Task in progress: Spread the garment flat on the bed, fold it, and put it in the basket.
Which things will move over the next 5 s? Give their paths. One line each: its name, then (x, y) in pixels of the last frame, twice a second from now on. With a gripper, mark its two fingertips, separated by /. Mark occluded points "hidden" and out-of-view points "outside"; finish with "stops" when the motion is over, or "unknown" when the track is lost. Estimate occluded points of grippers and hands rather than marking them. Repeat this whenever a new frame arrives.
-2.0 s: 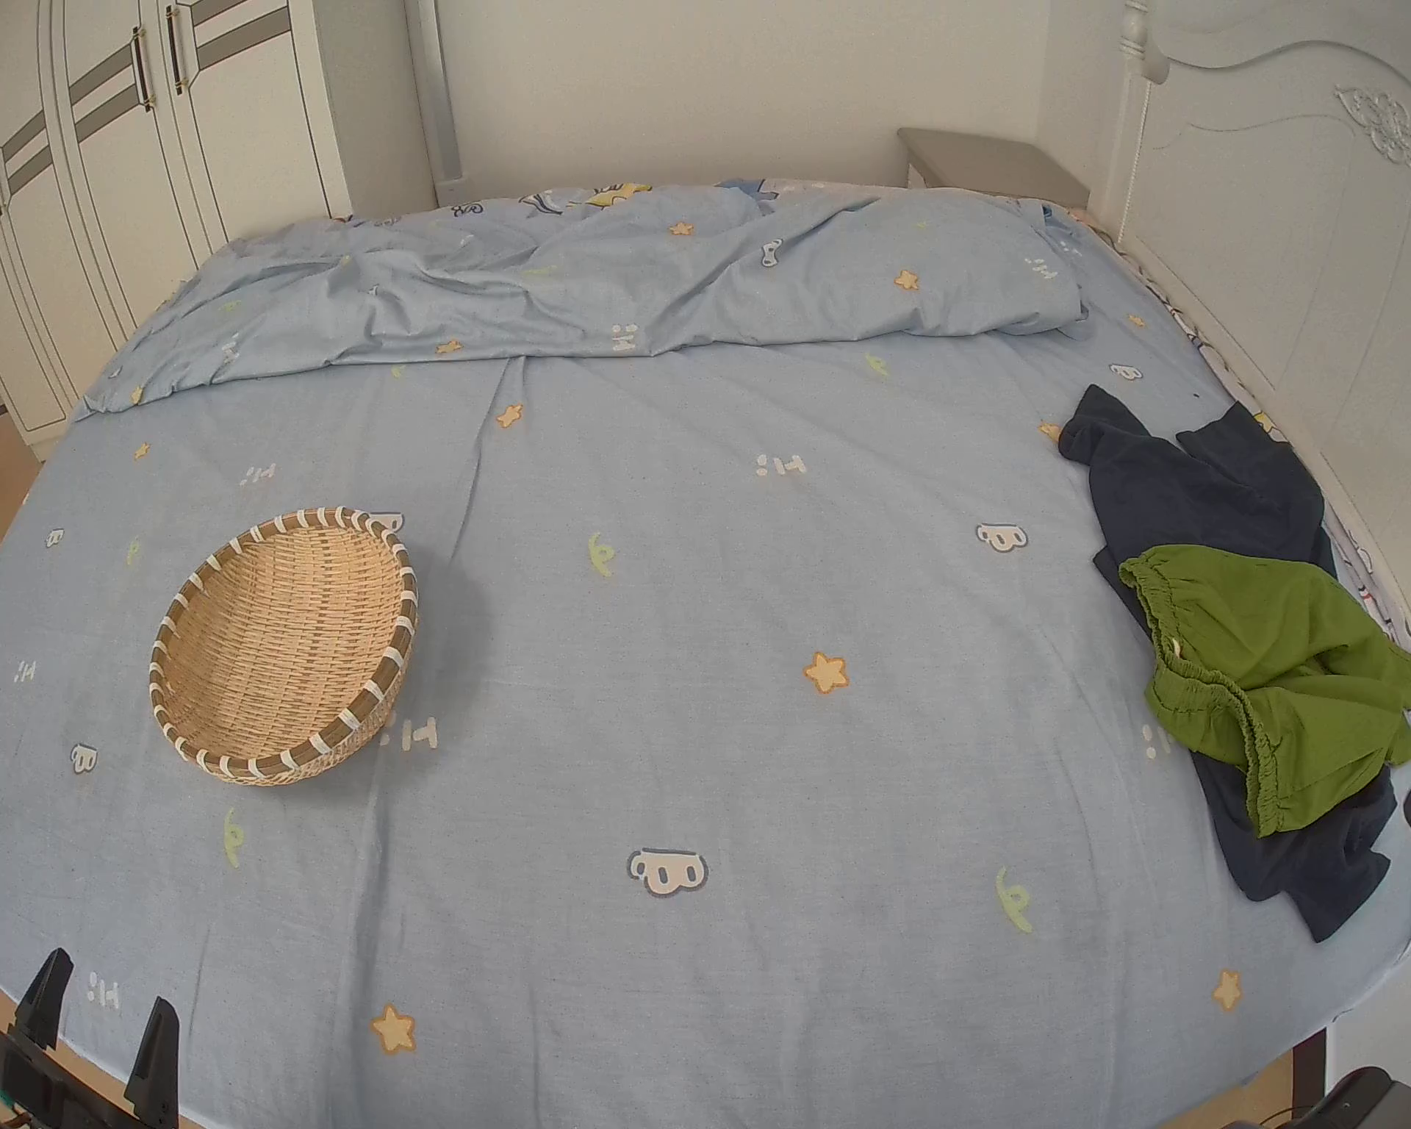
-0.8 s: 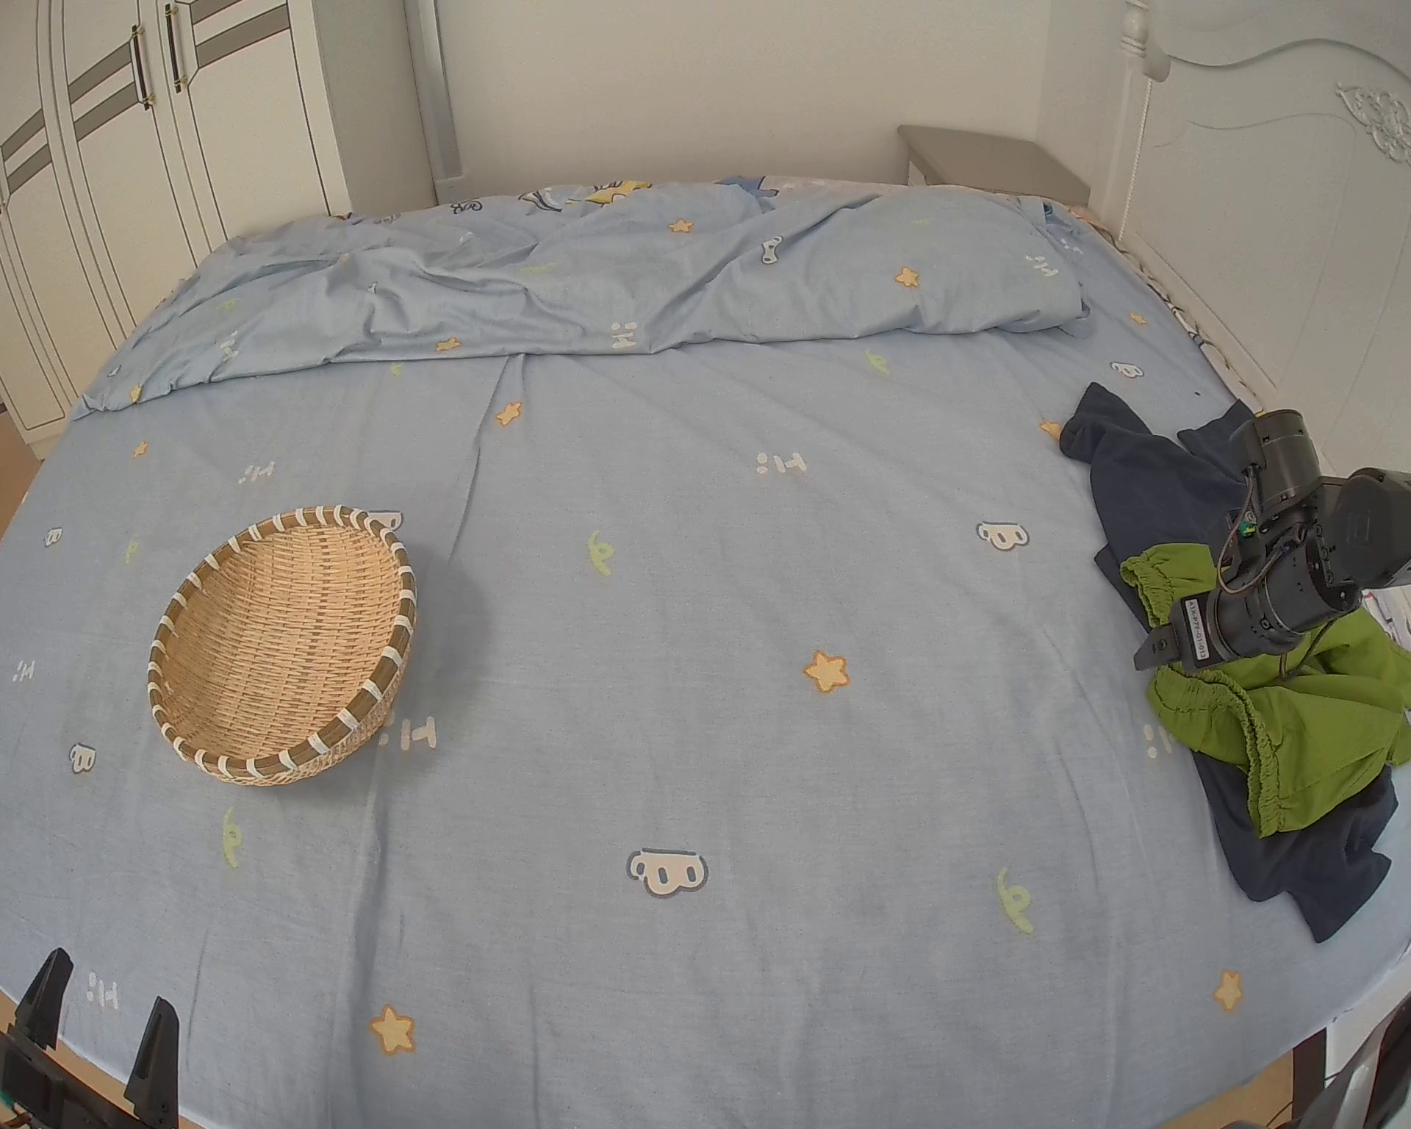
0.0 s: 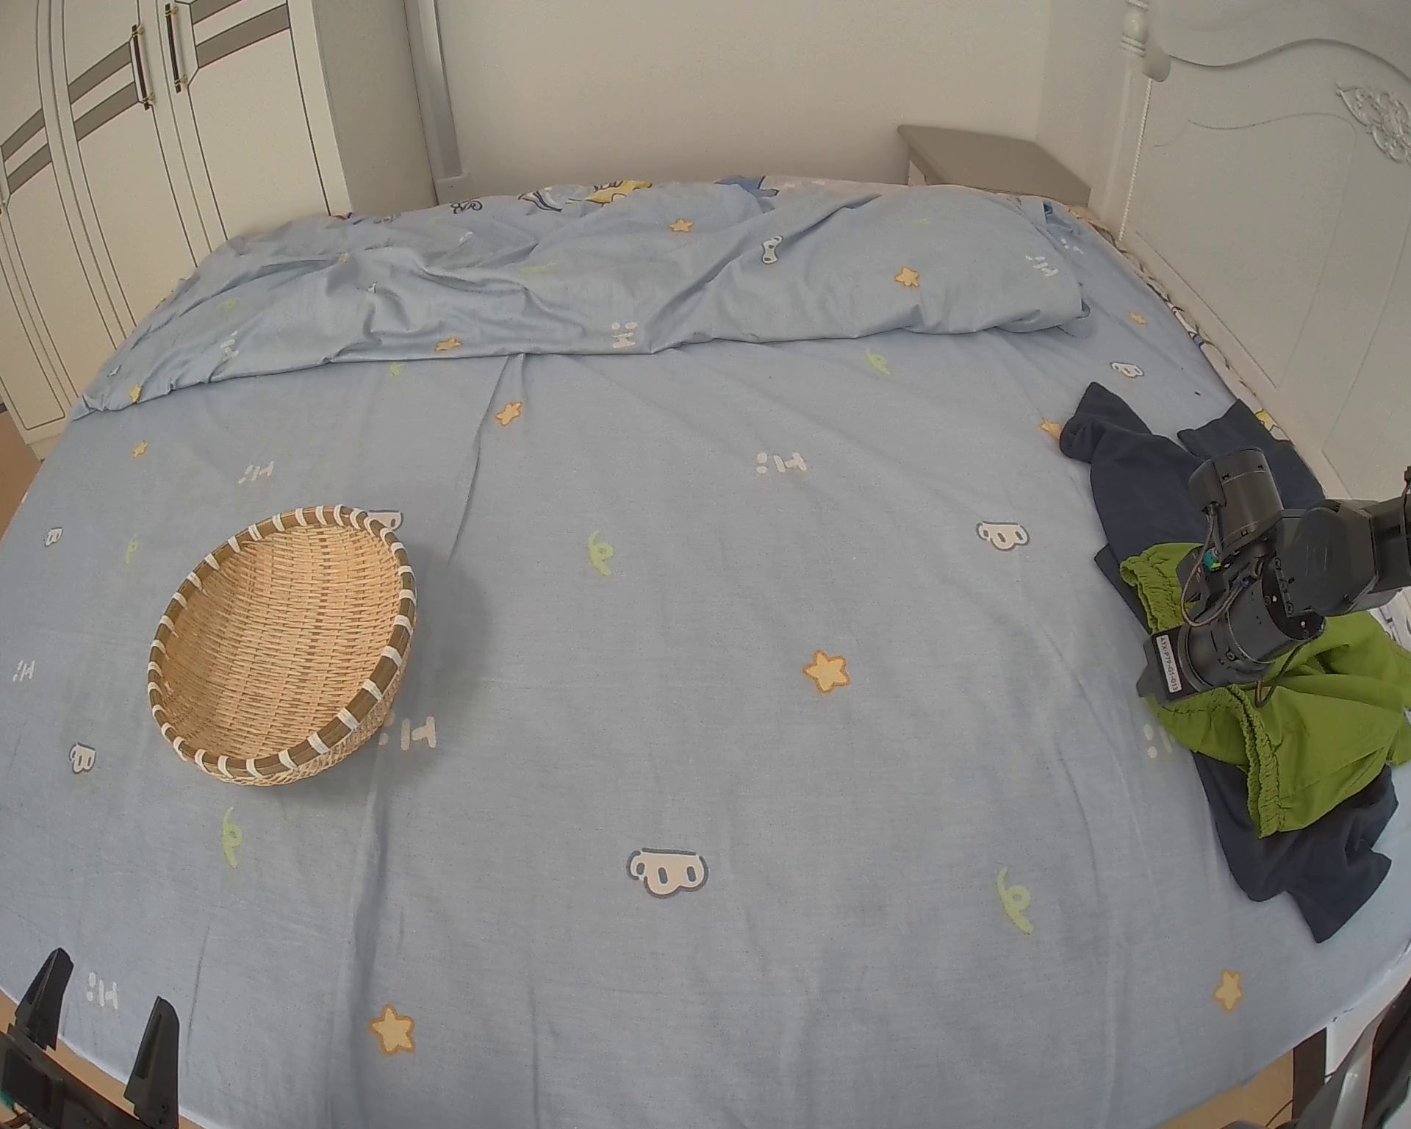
green shorts: (1270, 675) (1272, 667) (1245, 635) (1210, 597) (1175, 559) (1020, 714) (955, 804) (926, 822) (910, 829) (903, 835) (900, 838)
robot's left gripper: (61, 945)/(158, 997) (61, 945)/(158, 997) (61, 945)/(158, 997) (61, 945)/(158, 997) (61, 945)/(158, 997) (61, 945)/(158, 997) (61, 945)/(158, 997) (61, 945)/(158, 997) (61, 945)/(158, 997) (56, 939)/(157, 996) (43, 850)/(86, 927)
robot's right gripper: (1137, 690)/(1185, 672) (1155, 677)/(1164, 674) (1202, 574)/(1210, 576) (1244, 404)/(1252, 412) (1222, 252)/(1228, 269) (915, 466)/(928, 476) (700, 618)/(731, 632) (622, 651)/(759, 688) (686, 825)/(824, 813) (901, 702)/(1009, 727) (1044, 628)/(1121, 669)

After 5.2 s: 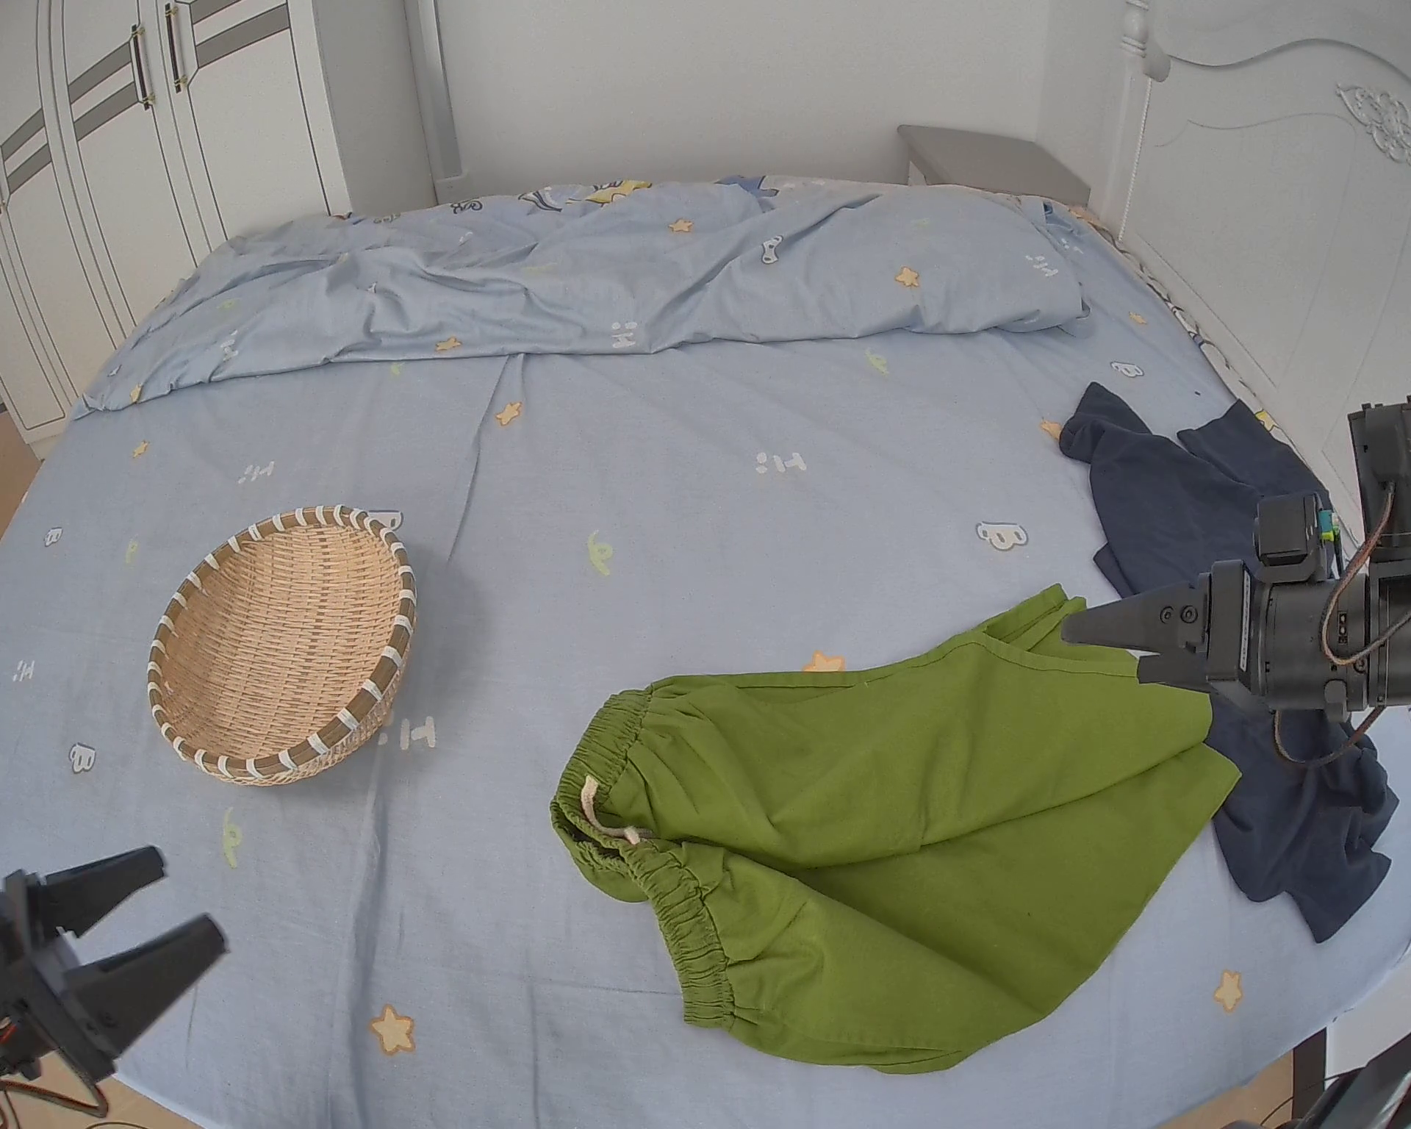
green shorts: (900, 838) (900, 838) (900, 838) (900, 838) (900, 838) (900, 838) (871, 834) (794, 856) (762, 860) stops
robot's left gripper: (157, 845)/(206, 918) (451, 942)/(535, 1038) (603, 995)/(668, 1097) (643, 959)/(712, 1050) (677, 939)/(745, 1027) (724, 988)/(730, 997) (615, 1000)/(623, 1006) (454, 1002)/(461, 1003) (418, 973)/(424, 974) stops
robot's right gripper: (1061, 633)/(1134, 669) (1074, 669)/(1145, 691) (1084, 701)/(1156, 707) (1085, 704)/(1157, 710) (1085, 709)/(1156, 714) (1084, 708)/(1156, 714) (1090, 705)/(1162, 712) (1104, 747)/(1166, 761) (1117, 893)/(1168, 904) (1086, 957)/(1137, 967) (1068, 967)/(1115, 983)

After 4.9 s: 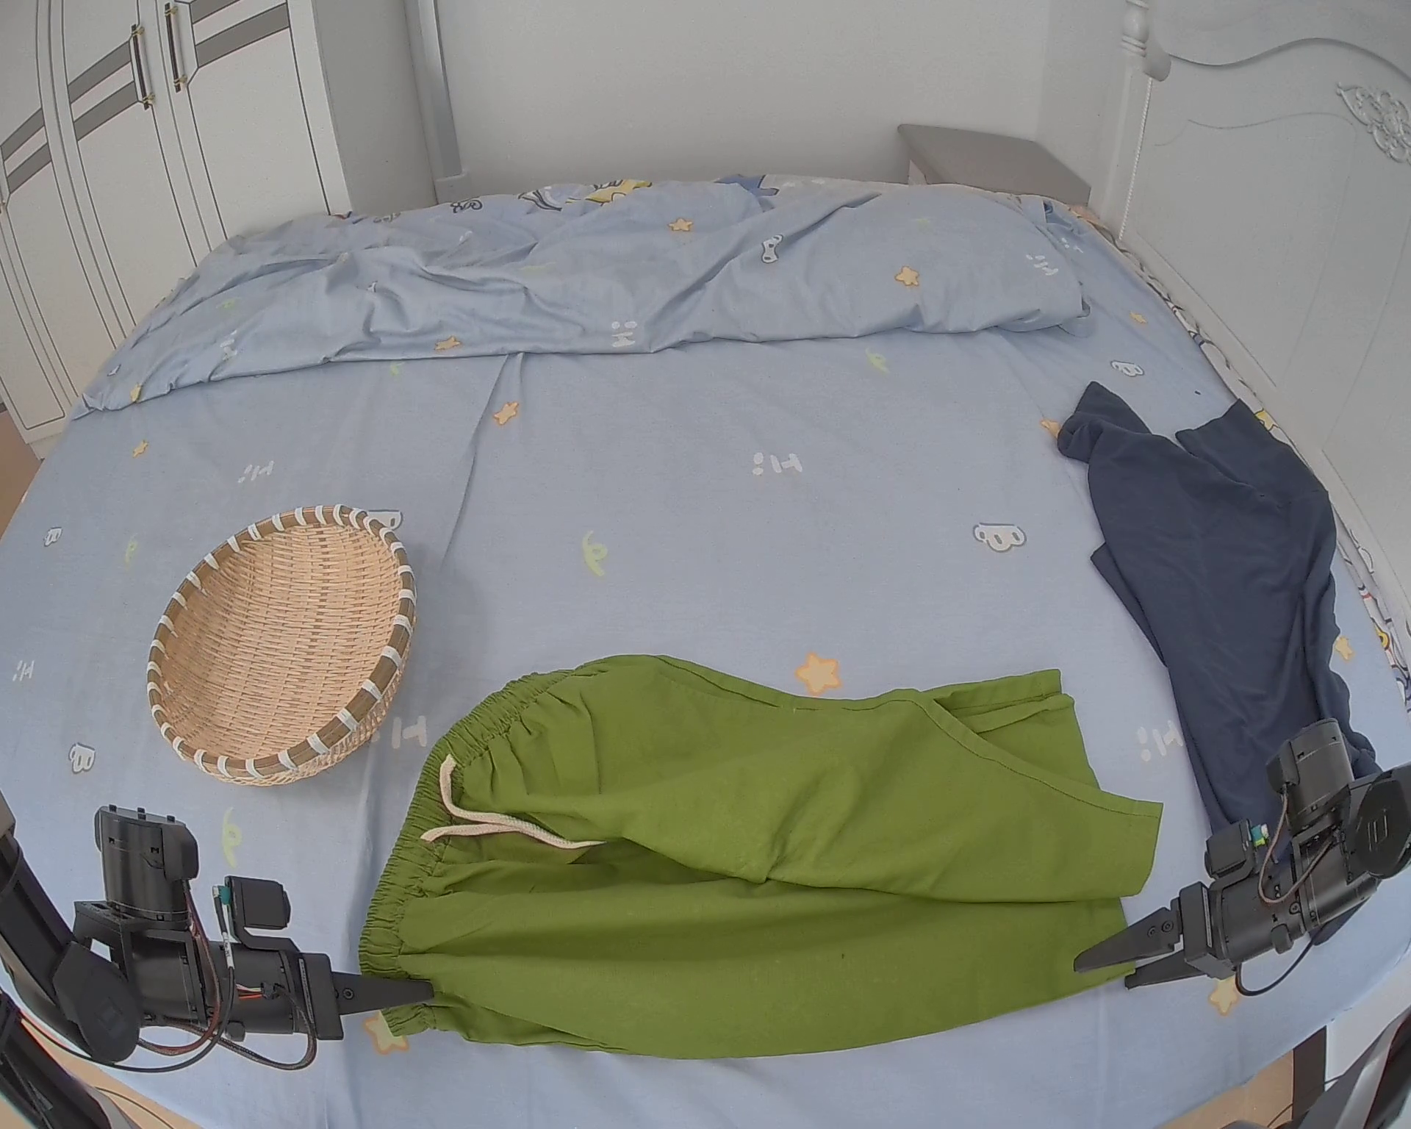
green shorts: (758, 860) (758, 860) (758, 860) (759, 868) (762, 887) (770, 923) (773, 932) stops
robot's left gripper: (415, 980)/(421, 981) (415, 980)/(421, 981) (414, 980)/(420, 981) (410, 978)/(416, 979) (404, 1022)/(410, 1021) (404, 1079)/(411, 1081) (404, 1101)/(416, 1105) (380, 1085)/(442, 1105) (348, 922)/(407, 910) (390, 694)/(455, 648) (476, 718)/(555, 675)
robot's right gripper: (1071, 966)/(1120, 981) (1060, 955)/(1103, 977) (1074, 945)/(1112, 970) (1094, 961)/(1097, 964) (1132, 989)/(1135, 992) (1144, 1029)/(1148, 1030) (1139, 1039)/(1143, 1040) (1112, 1026)/(1164, 1038) (1131, 1003)/(1183, 1006) (1198, 801)/(1246, 812) (1190, 722)/(1240, 737)

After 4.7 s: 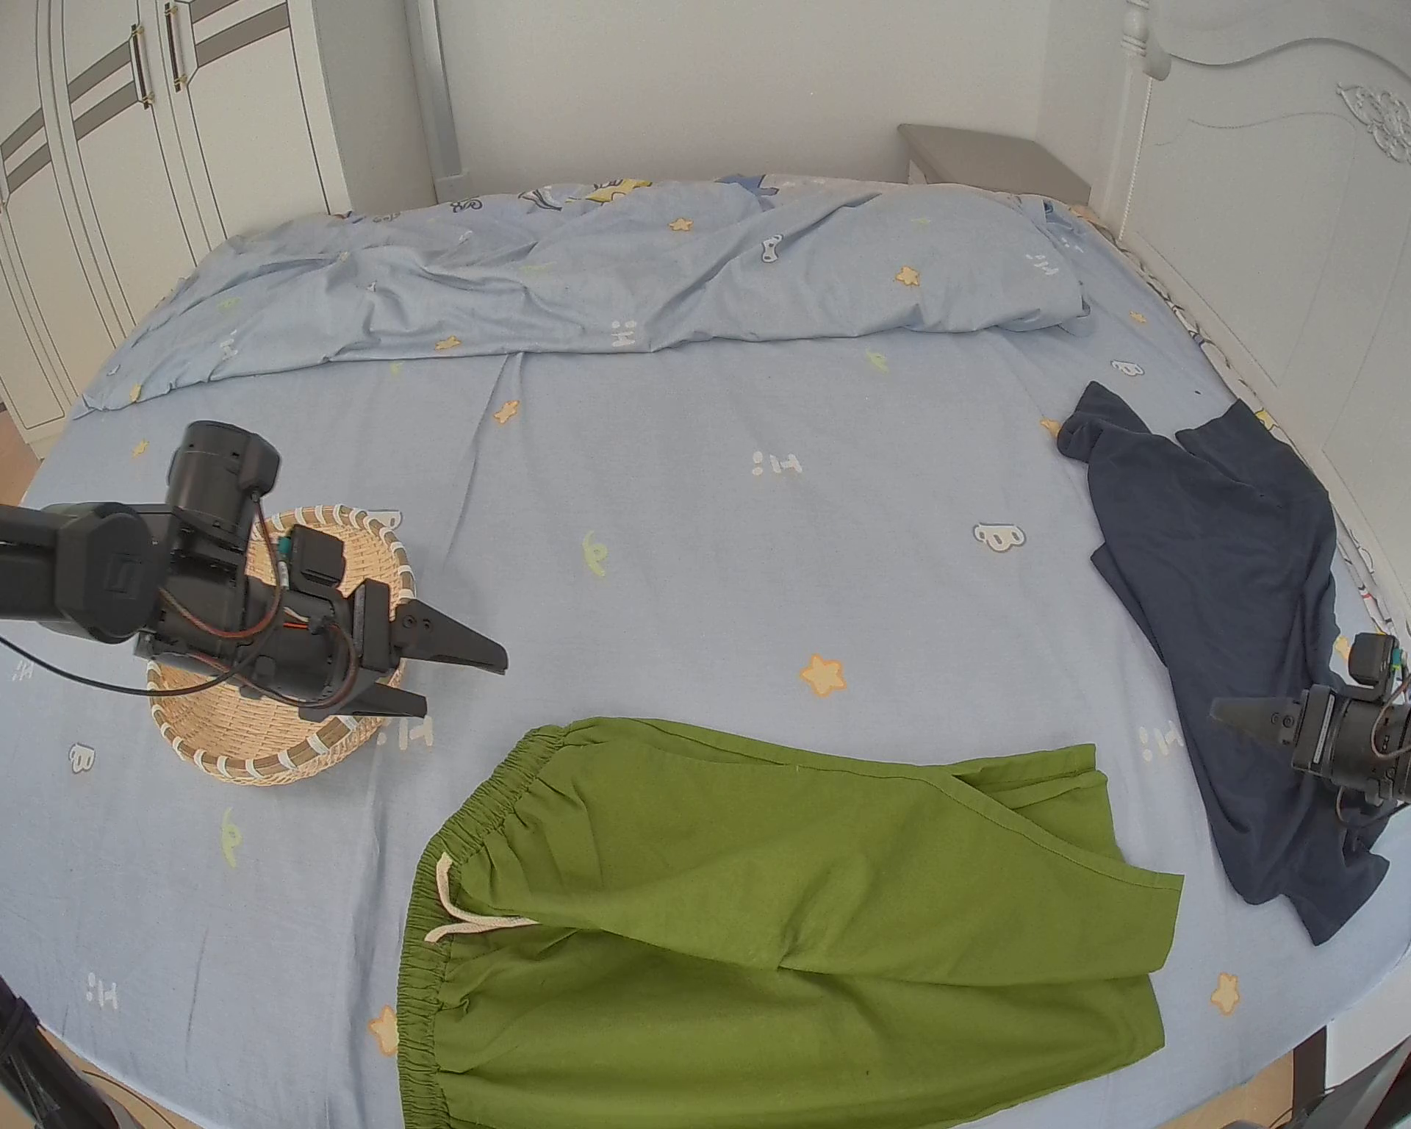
green shorts: (776, 935) (776, 935) (776, 935) (776, 935) (776, 933) (775, 931) (774, 928) (781, 896) (789, 864) (792, 834) (784, 806)
robot's left gripper: (422, 696)/(496, 652) (485, 726)/(564, 683) (506, 754)/(586, 715) (534, 750)/(554, 742) (534, 738)/(541, 735) (531, 725)/(538, 722) (527, 721)/(534, 718) (523, 717)/(531, 713) (502, 703)/(509, 700) (460, 626)/(467, 622) (435, 606)/(441, 603)
robot's right gripper: (1209, 712)/(1258, 729) (1175, 737)/(1226, 749) (1169, 744)/(1220, 754) (1168, 748)/(1218, 759) (1148, 825)/(1199, 834) (1133, 880)/(1183, 891) (1119, 876)/(1151, 881) (1128, 869)/(1133, 870) (1157, 682)/(1161, 684) (1111, 517)/(1116, 520) (1052, 446)/(1057, 449)

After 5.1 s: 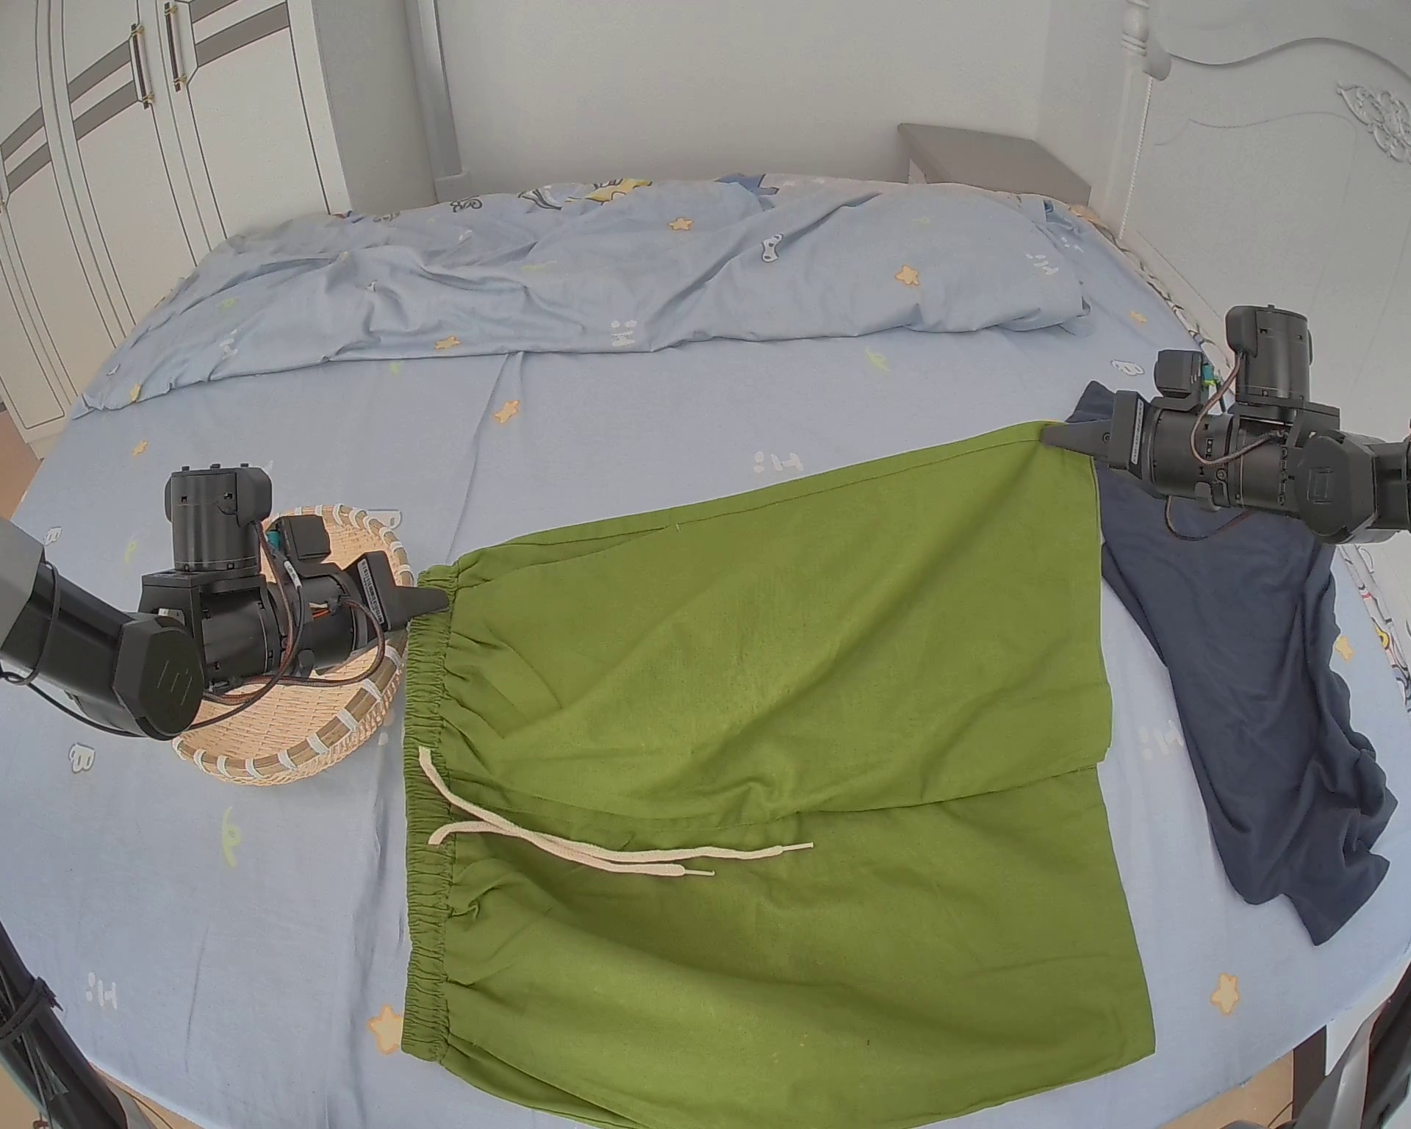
robot's left gripper: (429, 596)/(435, 592) (425, 587)/(431, 584) (433, 564)/(439, 561) (437, 563)/(444, 560) (423, 557)/(489, 526) (428, 569)/(492, 524) (404, 840)/(457, 789) (392, 976)/(452, 950) (395, 1016)/(460, 999) (417, 1000)/(480, 984) (418, 984)/(427, 981)
robot's right gripper: (1040, 440)/(1045, 442) (1013, 436)/(1018, 438) (1007, 441)/(1012, 443) (998, 451)/(1003, 453) (967, 451)/(1022, 470) (1003, 497)/(1058, 524) (1061, 711)/(1112, 733) (1087, 799)/(1132, 807) stops

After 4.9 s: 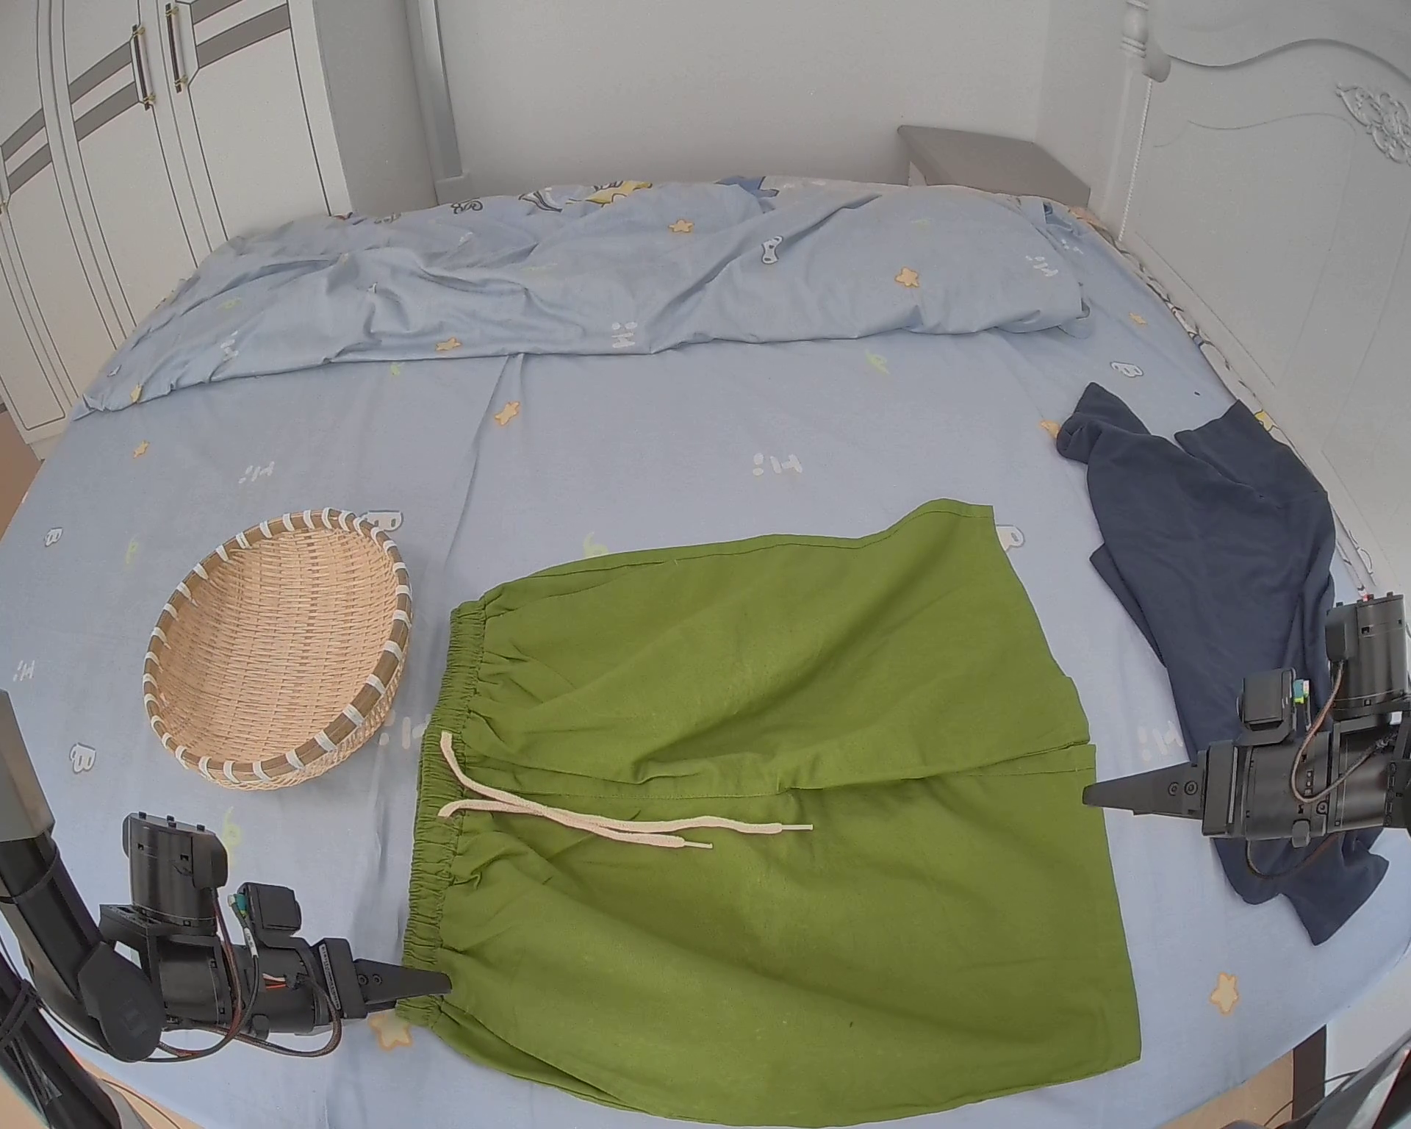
green shorts: (772, 816) (772, 818) (772, 822) (772, 825) (772, 825) (772, 823) (770, 787) (768, 739) (770, 708) (769, 688) (776, 668)
robot's left gripper: (403, 988)/(441, 975) (415, 998)/(420, 996) (409, 1022)/(415, 1022) (410, 1029)/(415, 1029) (410, 1031)/(415, 1030) (410, 1030)/(415, 1029) (406, 970)/(411, 967) (393, 832)/(399, 827) (364, 768)/(370, 759) (328, 705)/(334, 696) (335, 665)/(341, 656)
robot's right gripper: (1080, 798)/(1127, 804) (1077, 845)/(1125, 849) (1072, 1018)/(1133, 1005) (1064, 1056)/(1124, 1044) (1066, 1056)/(1112, 1051) (1098, 1050)/(1102, 1049) (1114, 958)/(1118, 958) (1134, 795)/(1138, 796) (1146, 711)/(1149, 715) (1138, 587)/(1142, 593) (1105, 521)/(1109, 527)

